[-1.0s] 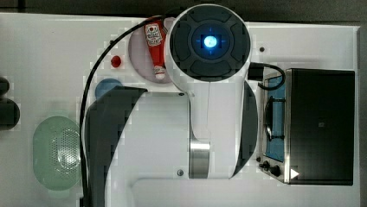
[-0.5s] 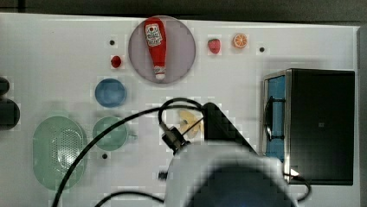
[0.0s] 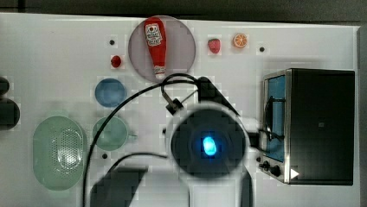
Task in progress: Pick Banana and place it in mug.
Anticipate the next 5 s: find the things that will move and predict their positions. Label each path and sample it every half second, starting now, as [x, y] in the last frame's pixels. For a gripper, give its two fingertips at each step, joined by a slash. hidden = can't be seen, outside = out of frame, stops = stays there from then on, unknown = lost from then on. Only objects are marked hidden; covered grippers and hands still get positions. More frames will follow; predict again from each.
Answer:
yellow peeled banana: hidden hidden hidden [190, 124] hidden hidden hidden hidden hidden [97, 141] [97, 139]
gripper: [206, 144]/[181, 114] [203, 143]/[182, 123] [198, 129]/[177, 114] [203, 128]/[183, 114] [197, 126]/[184, 117] [198, 124]/[188, 118] [203, 119]/[192, 111] [209, 132]/[194, 122] [171, 137]/[156, 126] [111, 138]/[99, 128] [92, 135]/[82, 125]

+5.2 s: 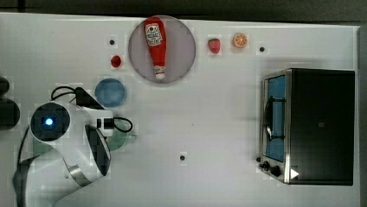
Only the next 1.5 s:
gripper: [97, 131]/[87, 121] [115, 142]/[103, 130] [114, 140]/[96, 122] [121, 138]/[102, 114]

